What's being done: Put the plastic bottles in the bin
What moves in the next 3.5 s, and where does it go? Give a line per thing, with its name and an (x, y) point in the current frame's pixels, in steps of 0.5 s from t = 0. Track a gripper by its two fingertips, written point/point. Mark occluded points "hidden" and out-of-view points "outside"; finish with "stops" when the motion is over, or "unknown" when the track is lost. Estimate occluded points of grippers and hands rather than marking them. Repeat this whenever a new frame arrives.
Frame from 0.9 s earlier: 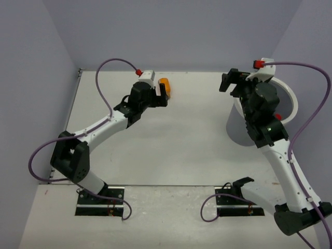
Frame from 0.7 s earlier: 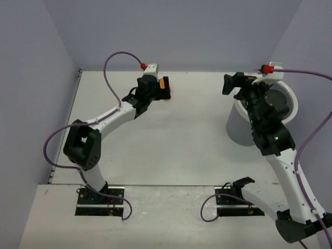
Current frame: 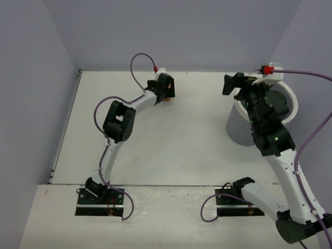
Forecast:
orange plastic bottle: (165, 88) hidden (164, 82) (172, 89) (180, 94) (222, 87) hidden (250, 104)
robot's left gripper: (155, 94)/(170, 93) (163, 94)/(169, 94) (159, 93)/(166, 93) (171, 99)/(177, 102) (166, 101)/(179, 112) (129, 107)/(149, 107) (103, 116)/(124, 109) (106, 120)/(126, 113)
robot's right gripper: (227, 75)/(249, 77) (194, 80)/(212, 75) (182, 85)/(196, 81) (173, 91)/(184, 86) (171, 95)/(177, 90) (221, 75)/(236, 76) (261, 78)/(276, 84) (255, 76)/(277, 85)

